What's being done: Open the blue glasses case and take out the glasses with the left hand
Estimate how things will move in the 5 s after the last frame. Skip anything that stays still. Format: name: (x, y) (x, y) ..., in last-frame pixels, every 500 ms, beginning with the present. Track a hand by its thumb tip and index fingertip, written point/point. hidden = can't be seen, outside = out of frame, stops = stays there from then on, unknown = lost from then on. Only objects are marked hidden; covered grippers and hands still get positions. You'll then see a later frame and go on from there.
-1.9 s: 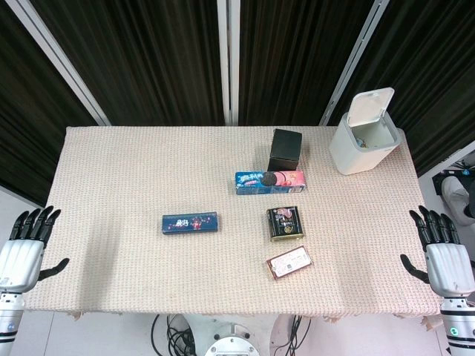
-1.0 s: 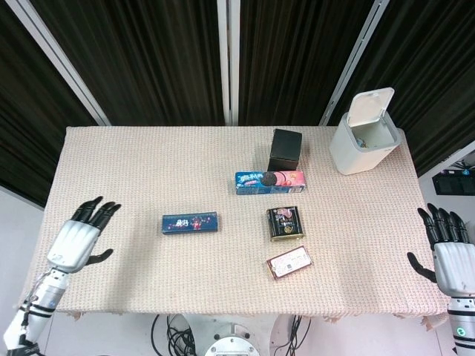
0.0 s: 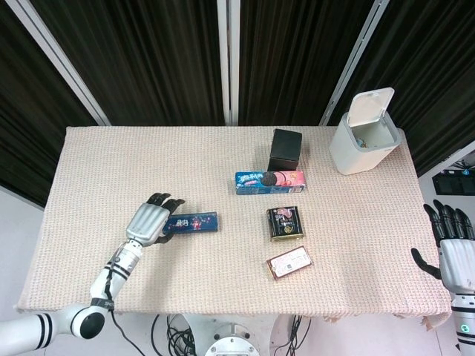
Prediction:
blue glasses case: (190, 223) (190, 223) (190, 223) (190, 223) (191, 222) (191, 219) (190, 216) (188, 216) (179, 212) (173, 203) (171, 195)
wire-framed glasses: hidden hidden hidden hidden hidden hidden hidden (189, 220) (181, 215) (174, 205) (172, 202)
left robot hand: (173, 233)/(185, 201) (173, 233)/(184, 203) (173, 234)/(182, 203) (172, 233)/(181, 203) (172, 236)/(181, 205) (171, 234)/(179, 204) (171, 230)/(176, 205) (168, 229)/(171, 207) (161, 224)/(159, 196) (149, 209)/(139, 172) (146, 195)/(134, 163)

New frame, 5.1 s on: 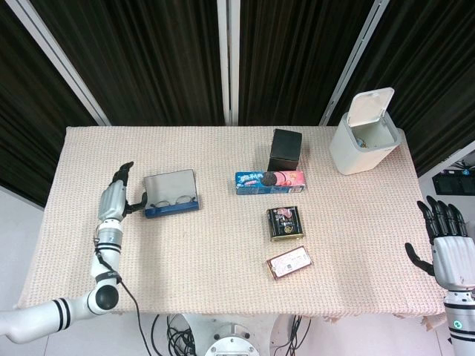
blue glasses case: (171, 194) (171, 194) (171, 194) (170, 197) (164, 209) (163, 215) (163, 216) (163, 216) (161, 216) (153, 219) (147, 225)
wire-framed glasses: (172, 202) (172, 202) (172, 202) (172, 205) (172, 213) (172, 217) hidden hidden hidden (160, 217) (156, 218)
left robot hand: (145, 193)/(134, 162) (172, 223)/(178, 182) (159, 226)/(169, 191) (154, 233)/(165, 199) (156, 250)/(169, 216) (163, 247)/(179, 211) (181, 234)/(195, 206) (191, 220)/(202, 204) (186, 214)/(196, 201) (171, 210)/(180, 193) (152, 209)/(159, 190)

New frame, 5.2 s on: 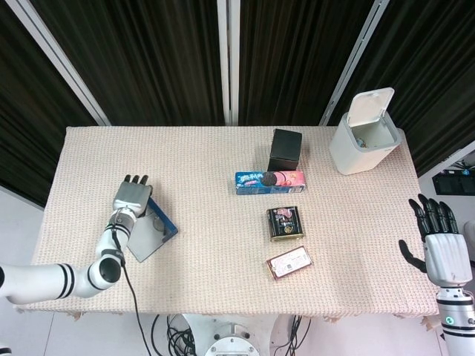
blue glasses case: (146, 228) (153, 239) (158, 248) (159, 248) (159, 248) (159, 248) (159, 248) (159, 248) (164, 245) (170, 236) (168, 227)
wire-framed glasses: (153, 219) (153, 228) (152, 236) (153, 237) (153, 237) (153, 237) (153, 237) (154, 237) (156, 235) (161, 230) (162, 224)
left robot hand: (145, 209)/(152, 190) (136, 221)/(142, 202) (133, 230)/(140, 211) (146, 225)/(153, 198) (157, 234)/(163, 199) (159, 232)/(164, 200) (160, 232)/(164, 201) (160, 231)/(164, 201) (161, 230)/(165, 201) (162, 224)/(168, 195) (162, 216)/(170, 188)

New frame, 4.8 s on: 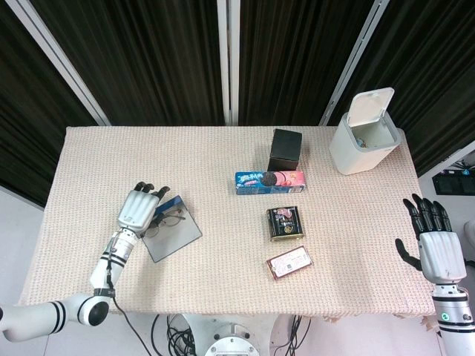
blue glasses case: (168, 228) (167, 225) (169, 222) (168, 216) (165, 212) stops
wire-framed glasses: (162, 223) (163, 225) (167, 233) (172, 232) (170, 229) stops
left robot hand: (162, 217)/(169, 188) (163, 214)/(173, 188) (166, 210)/(178, 186) (164, 204)/(175, 179) (160, 202)/(171, 170) (166, 215)/(169, 191) (164, 232)/(166, 209) (169, 233)/(170, 211) (173, 235)/(173, 212) (174, 235)/(174, 213) (174, 236)/(175, 217)
right robot hand: (397, 239)/(404, 199) (398, 239)/(404, 199) (398, 239)/(405, 199) (398, 239)/(405, 199) (398, 239)/(405, 199) (398, 239)/(405, 199) (399, 240)/(407, 200) (402, 240)/(411, 200) stops

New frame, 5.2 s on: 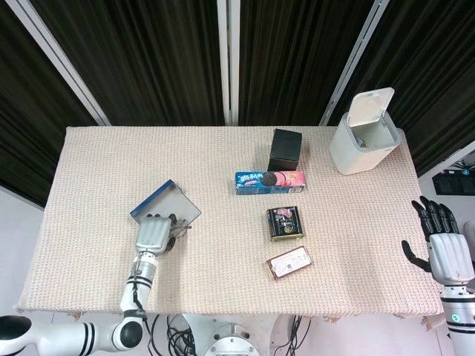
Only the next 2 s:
wire-framed glasses: (168, 231) (172, 232) (179, 235) (181, 258) (181, 266)
left robot hand: (174, 237)/(176, 219) (179, 240)/(180, 221) (185, 243)/(186, 225) (186, 264)/(189, 247) (183, 273)/(190, 249)

